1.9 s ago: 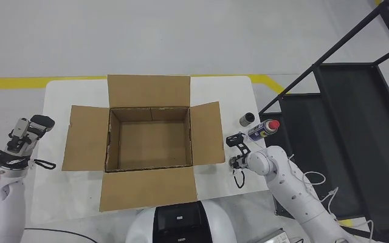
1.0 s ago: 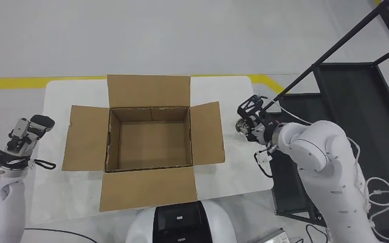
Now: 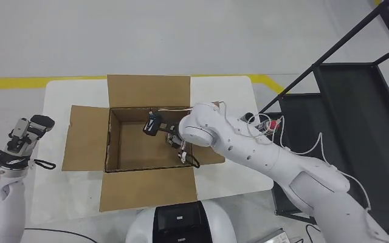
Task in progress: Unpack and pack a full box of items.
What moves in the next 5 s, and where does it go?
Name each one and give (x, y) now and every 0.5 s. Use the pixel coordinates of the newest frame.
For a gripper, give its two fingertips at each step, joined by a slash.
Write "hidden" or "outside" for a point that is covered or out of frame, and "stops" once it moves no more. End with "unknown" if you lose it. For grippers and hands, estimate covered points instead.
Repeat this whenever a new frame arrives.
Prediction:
robot's right gripper: (171, 141)/(174, 137) (168, 149)/(170, 145) (168, 148)/(171, 142) (155, 155)/(168, 124) (182, 150)/(198, 113) (222, 146)/(233, 115) (222, 137)/(235, 108) (252, 126)/(273, 107) (253, 128)/(281, 111) (262, 120)/(292, 109) (259, 129)/(285, 119)

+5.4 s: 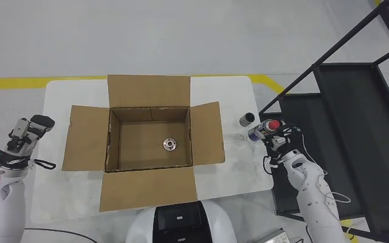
blue spray can with red cap: (263, 130) (265, 128) (267, 126) (247, 119) (196, 131) (174, 137) (173, 138) (155, 136) (151, 137) (152, 139) (154, 140)
robot's right gripper: (253, 132)/(279, 122) (252, 131)/(275, 123) (260, 125)/(273, 120) (254, 116)/(266, 102) (186, 137)/(192, 120) (170, 142)/(175, 126) (168, 141)/(174, 128) (144, 134)/(154, 128) (140, 140)/(153, 135) (136, 136)/(160, 130) (127, 132)/(147, 122)

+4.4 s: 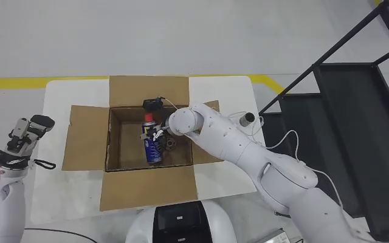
short metal pipe: (247, 120) (247, 120) (247, 120) (247, 120) (247, 120) (247, 120) (247, 120) (247, 118) (246, 100) (200, 113) (155, 126)
robot's right gripper: (139, 138)/(159, 133) (127, 132)/(150, 125) (186, 130)/(191, 108) (232, 120)/(251, 112) (239, 115)/(262, 116) (237, 116)/(260, 117) (235, 116)/(257, 118) (240, 115)/(250, 116) (238, 98)/(249, 96) (158, 136)/(168, 121) (132, 140)/(141, 127)

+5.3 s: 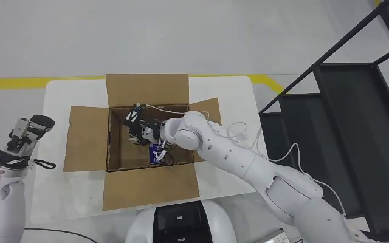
short metal pipe: (136, 132) (134, 133) (137, 135) (142, 140) hidden (142, 140) stops
robot's left gripper: (48, 115)/(23, 121) (48, 115)/(23, 121) (48, 115)/(23, 121) (48, 115)/(23, 121) (45, 115)/(27, 120) (62, 118)/(56, 120) (83, 110)/(70, 116) (118, 118)/(108, 125) (119, 119)/(110, 126) (121, 123)/(118, 134) (111, 116)/(101, 126)
robot's right gripper: (130, 141)/(138, 128) (128, 142)/(135, 129) (131, 144)/(138, 131) (126, 149)/(141, 124) (118, 153)/(136, 133) (165, 166)/(170, 149) (221, 124)/(219, 123) (219, 120)/(224, 127) (181, 130)/(184, 129) (154, 141)/(170, 135) (167, 139)/(176, 135)

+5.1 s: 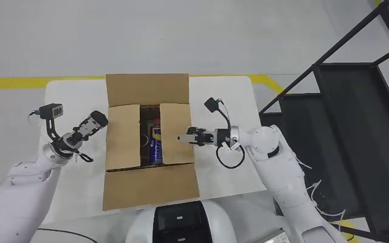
robot's left gripper: (106, 114)/(93, 125) (95, 116)/(80, 125) (88, 114)/(74, 123) (83, 106)/(73, 113) (88, 109)/(82, 117) (82, 86)/(85, 89) (100, 80)/(106, 80) (112, 83)/(115, 84) (118, 85)/(114, 87) (121, 107)/(114, 109) (118, 122)/(111, 122)
robot's right gripper: (179, 139)/(187, 135) (191, 171)/(201, 168) (184, 188)/(188, 184) (188, 158)/(184, 158) (174, 148)/(180, 146) (171, 147)/(177, 144) (170, 149)/(176, 145) (169, 149)/(175, 145) (166, 149)/(173, 145) (167, 150)/(176, 144) (166, 151)/(178, 145)

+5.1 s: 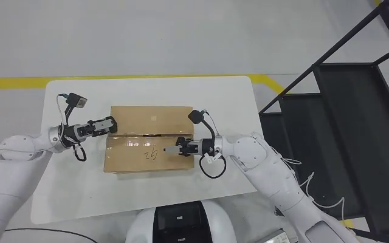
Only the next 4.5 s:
robot's left gripper: (118, 123)/(111, 123) (116, 134)/(112, 134) stops
robot's right gripper: (165, 150)/(178, 145) (165, 148)/(178, 143) (176, 144)/(184, 140) (193, 156)/(198, 162) (199, 135)/(198, 147) (206, 130)/(198, 137) (205, 132)/(198, 133) (193, 134)/(190, 132) (178, 136)/(182, 134) (178, 131)/(185, 130)

